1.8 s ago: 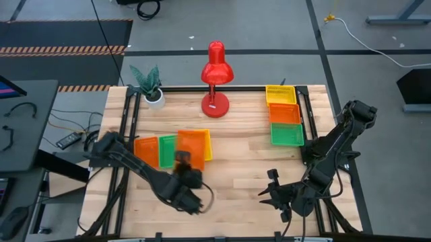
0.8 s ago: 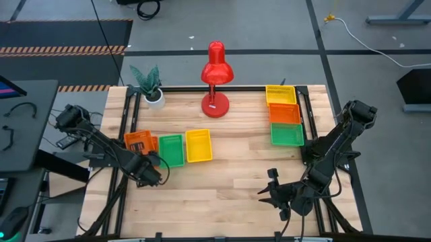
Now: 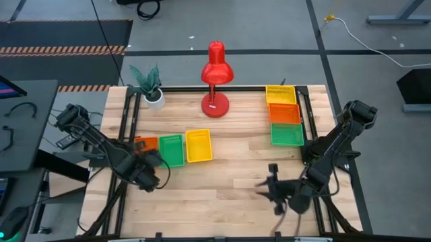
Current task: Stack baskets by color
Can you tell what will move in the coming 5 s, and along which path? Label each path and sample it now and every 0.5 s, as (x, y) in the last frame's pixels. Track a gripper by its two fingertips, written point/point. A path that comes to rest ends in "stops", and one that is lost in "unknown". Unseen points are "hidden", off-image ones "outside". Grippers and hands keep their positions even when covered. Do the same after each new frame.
green basket: (287, 134) (287, 134) (287, 134) (287, 134) (287, 134) (287, 134) (287, 134) (267, 145) (248, 156) (236, 164) (236, 167)
orange basket: (285, 114) (285, 114) (285, 114) (285, 114) (285, 114) (285, 114) (285, 114) (269, 110) (254, 106) (244, 104) (244, 104)
yellow basket: (281, 95) (281, 95) (281, 95) (281, 95) (281, 95) (281, 95) (281, 95) (279, 99) (278, 102) stops
robot's left gripper: (151, 159)/(153, 166) (190, 156)/(193, 162) (193, 160)/(195, 166) (194, 167)/(195, 173) (191, 173)/(193, 179) (193, 167)/(194, 173) (194, 164)/(196, 170) (196, 167)/(198, 173) (202, 168)/(204, 174) (225, 174)/(225, 180) (240, 184)/(238, 191)
robot's right gripper: (255, 191)/(254, 185) (234, 141)/(234, 141) (211, 137)/(211, 137) (205, 146)/(205, 146) (229, 146)/(229, 146) (270, 142)/(271, 140) (268, 139)/(274, 134) (265, 145)/(268, 143) (245, 171)/(245, 170) (239, 187)/(238, 183) (258, 195)/(258, 189)

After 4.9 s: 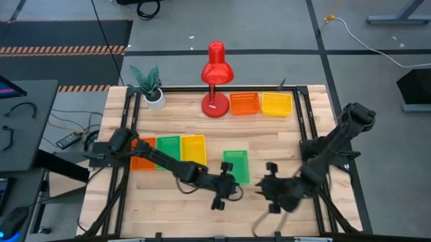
green basket: (236, 167) (236, 167) (238, 164) (211, 145) (175, 141) (168, 148) (169, 150) stops
robot's left gripper: (239, 184)/(238, 191) (235, 176)/(234, 186) (235, 181)/(235, 181) (211, 158)/(211, 158) (173, 156)/(174, 156) (168, 162)/(168, 164) (170, 165)/(170, 171) (164, 126)/(165, 127) (168, 124)/(168, 124) (194, 148)/(194, 148) (200, 167)/(200, 168)
robot's right gripper: (255, 193)/(255, 187) (265, 198)/(265, 191) (265, 195)/(265, 189) (265, 194)/(265, 188) (264, 193)/(264, 187) (261, 188)/(261, 182) (260, 187)/(261, 181) (260, 187)/(261, 181) (260, 187)/(261, 181) (257, 174)/(259, 170) (241, 135)/(244, 130)

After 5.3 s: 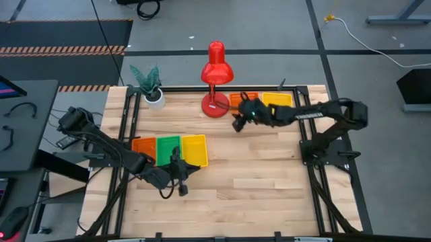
orange basket: (244, 104) (244, 104) (242, 127) (239, 151) (236, 161) (235, 161) (235, 161) (232, 157) (181, 143) (149, 153) (146, 153)
robot's left gripper: (201, 168)/(201, 168) (201, 168)/(201, 168) (201, 168)/(201, 168) (203, 169)/(203, 169) (226, 177)/(226, 178) (231, 178)/(231, 186) (233, 175)/(232, 183) (231, 174)/(231, 174) (181, 159)/(181, 160) (149, 170)/(149, 170) (143, 168)/(144, 168)
robot's right gripper: (232, 115)/(237, 110) (225, 110)/(231, 105) (233, 116)/(233, 115) (242, 161)/(242, 160) (243, 181)/(242, 179) (246, 186)/(245, 179) (260, 194)/(260, 186) (258, 192)/(259, 184) (259, 188)/(260, 181) stops

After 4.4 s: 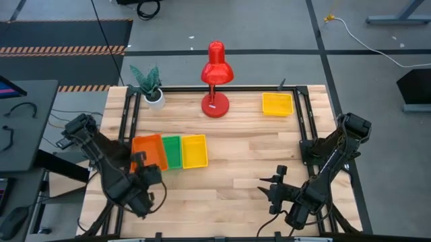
robot's left gripper: (153, 170)/(153, 171) (143, 167)/(143, 167) (141, 161)/(142, 167) (146, 154)/(149, 162) (136, 153)/(137, 154) (141, 158)/(141, 158) (126, 164)/(126, 164) (129, 162)/(130, 162) (136, 157)/(136, 157) (140, 159)/(141, 160) (144, 168)/(146, 176)

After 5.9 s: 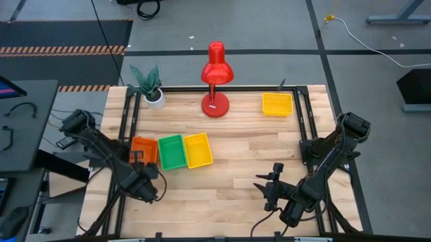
robot's left gripper: (139, 169)/(139, 173) (136, 169)/(136, 170) (142, 166)/(142, 166) (139, 169)/(139, 171) (141, 165)/(141, 169) (142, 156)/(146, 162) (166, 157)/(169, 161) (178, 155)/(180, 158) (178, 157)/(180, 160) (178, 159)/(179, 161) (180, 160)/(181, 163)
robot's right gripper: (254, 184)/(256, 176) (254, 183)/(256, 176) (254, 183)/(255, 176) (254, 183)/(255, 176) (254, 183)/(255, 176) (254, 183)/(255, 176) (245, 172)/(248, 165) (218, 150)/(218, 150) (202, 160)/(202, 159) (213, 162)/(213, 162) (252, 134)/(253, 134)

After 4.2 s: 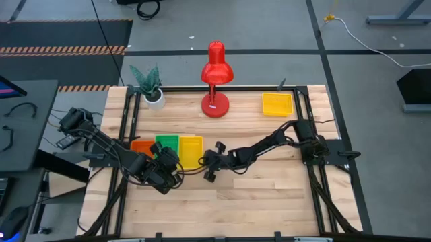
yellow basket: (277, 104) (277, 104) (277, 104) (277, 103) (276, 102) (246, 119) (211, 137) (192, 150) (190, 152) (191, 149) (192, 147)
robot's left gripper: (178, 157)/(180, 160) (177, 161)/(179, 164) (182, 159)/(183, 161) (182, 159)/(183, 161) (182, 159)/(183, 161) (182, 159)/(183, 161) (170, 163)/(171, 165) stops
robot's right gripper: (203, 161)/(203, 161) (229, 156)/(229, 156) (259, 118)/(261, 117) (260, 106)/(268, 103) (259, 106)/(264, 104) (243, 126)/(243, 126) (209, 154)/(209, 154) (190, 169)/(190, 169) (191, 168)/(192, 167) (190, 166)/(190, 160) (193, 167)/(193, 161)

